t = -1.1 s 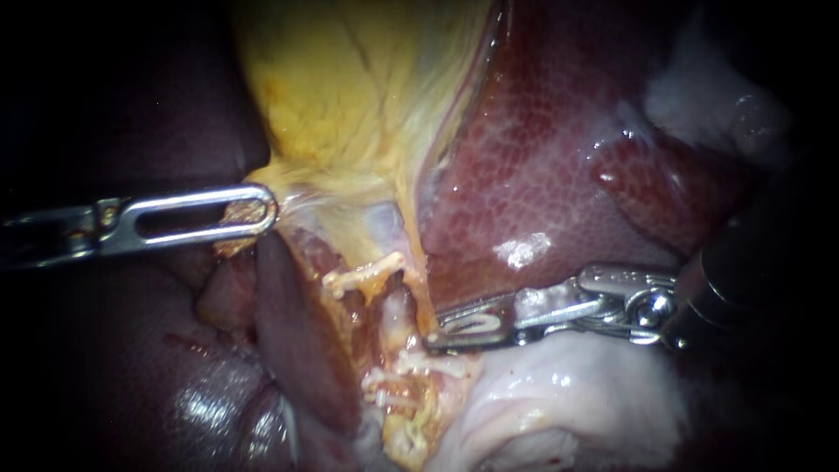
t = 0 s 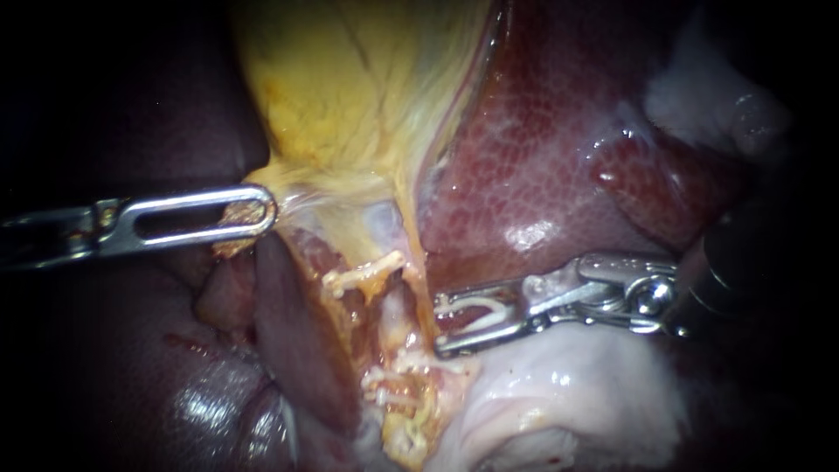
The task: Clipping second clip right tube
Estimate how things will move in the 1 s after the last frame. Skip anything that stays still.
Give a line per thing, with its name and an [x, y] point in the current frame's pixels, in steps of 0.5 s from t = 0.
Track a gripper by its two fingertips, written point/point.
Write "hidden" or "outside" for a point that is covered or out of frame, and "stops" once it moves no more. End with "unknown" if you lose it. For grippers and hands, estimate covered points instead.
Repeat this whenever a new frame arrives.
white surgical clip: [469, 316] [440, 329] [425, 357]
right gripper: [437, 351]/[431, 302] [401, 362]/[412, 311] [388, 387]/[397, 338]

